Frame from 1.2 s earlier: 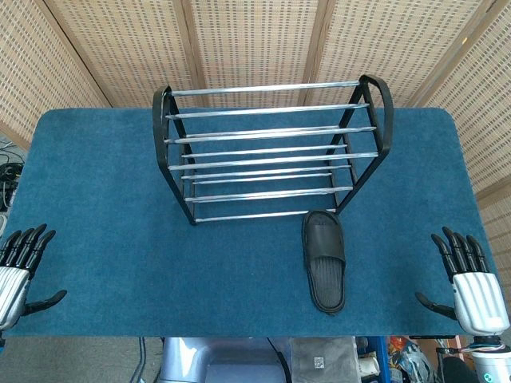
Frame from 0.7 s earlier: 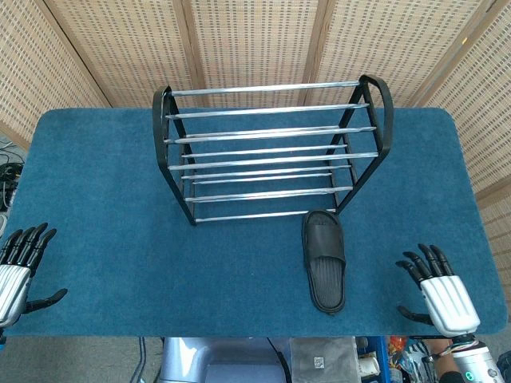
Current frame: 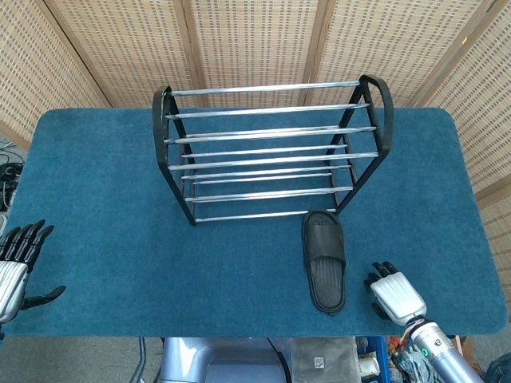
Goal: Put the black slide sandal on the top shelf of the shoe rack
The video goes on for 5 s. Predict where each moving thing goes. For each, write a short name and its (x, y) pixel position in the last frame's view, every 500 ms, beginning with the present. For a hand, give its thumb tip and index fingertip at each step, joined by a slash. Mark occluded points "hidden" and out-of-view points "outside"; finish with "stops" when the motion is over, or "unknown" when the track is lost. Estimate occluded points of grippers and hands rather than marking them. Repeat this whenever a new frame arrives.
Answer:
black slide sandal: (324, 261) (324, 261) (305, 262) (305, 262) (305, 262) (305, 262) (305, 263) (308, 266) (313, 270) (307, 261) (295, 209)
left robot hand: (65, 286)/(54, 226) (64, 286)/(51, 226) (64, 286)/(51, 225) (64, 285)/(52, 224) (65, 282)/(52, 222) (66, 280)/(54, 220) (68, 279)/(57, 219) (68, 279)/(58, 219) (68, 280)/(56, 220) (68, 280)/(57, 220) (67, 276)/(55, 216)
right robot hand: (373, 305)/(365, 282) (353, 314)/(346, 284) (319, 318)/(303, 292) (304, 318)/(274, 285) (287, 304)/(263, 282) (284, 300)/(262, 282) (285, 298)/(267, 284) (288, 301)/(273, 291) (294, 314)/(279, 305) (291, 315)/(275, 307) (278, 262)/(262, 253)

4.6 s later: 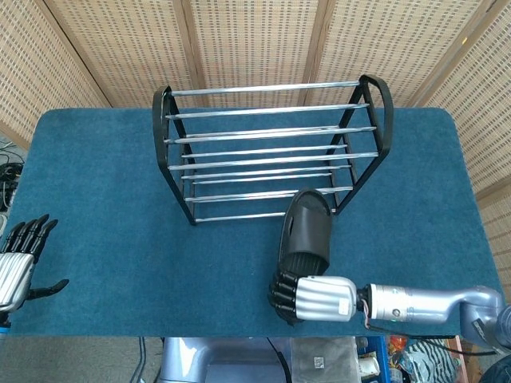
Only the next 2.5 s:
black slide sandal: (303, 255) (293, 197) (294, 163) (296, 156) (293, 163) (292, 166)
right robot hand: (287, 310)/(271, 302) (276, 249)/(259, 241) (274, 215)/(257, 206) (276, 206)/(259, 194) (280, 207)/(259, 194) (293, 211)/(273, 192)

